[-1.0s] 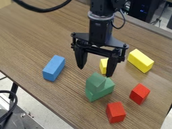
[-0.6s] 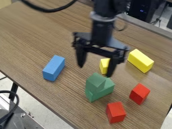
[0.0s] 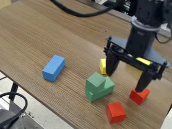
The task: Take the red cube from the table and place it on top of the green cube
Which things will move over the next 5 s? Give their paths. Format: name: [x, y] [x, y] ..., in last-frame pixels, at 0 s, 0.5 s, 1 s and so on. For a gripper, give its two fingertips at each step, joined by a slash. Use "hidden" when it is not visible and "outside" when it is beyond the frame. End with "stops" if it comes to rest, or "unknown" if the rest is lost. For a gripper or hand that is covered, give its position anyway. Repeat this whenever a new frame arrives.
red cube: [116, 112] [116, 112] [116, 112] [116, 112] [120, 113] [122, 112] [115, 107] [107, 96] [104, 74] [99, 63] [93, 63]
green cube: [96, 83] [96, 83] [96, 83] [96, 83] [96, 83] [96, 83] [95, 82] [93, 82] stops
black robot gripper: [109, 75]/[138, 92] [98, 101]/[125, 120] [92, 118]/[120, 127] [95, 120]/[123, 128] [106, 114]/[131, 128] [111, 112]/[134, 125] [105, 107]/[124, 117] [96, 95]/[117, 107] [94, 75]/[114, 84] [90, 66]/[108, 72] [84, 67]/[102, 72]

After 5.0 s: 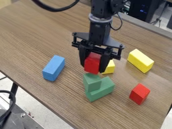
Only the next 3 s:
red cube: [93, 63] [88, 68] [89, 71] [91, 74] [92, 75] stops
black robot gripper: [84, 67]/[102, 72] [78, 71]/[97, 77] [78, 73]/[99, 79] [78, 74]/[103, 80] [77, 71]/[104, 77] [81, 62]/[112, 73] [99, 71]/[129, 88]

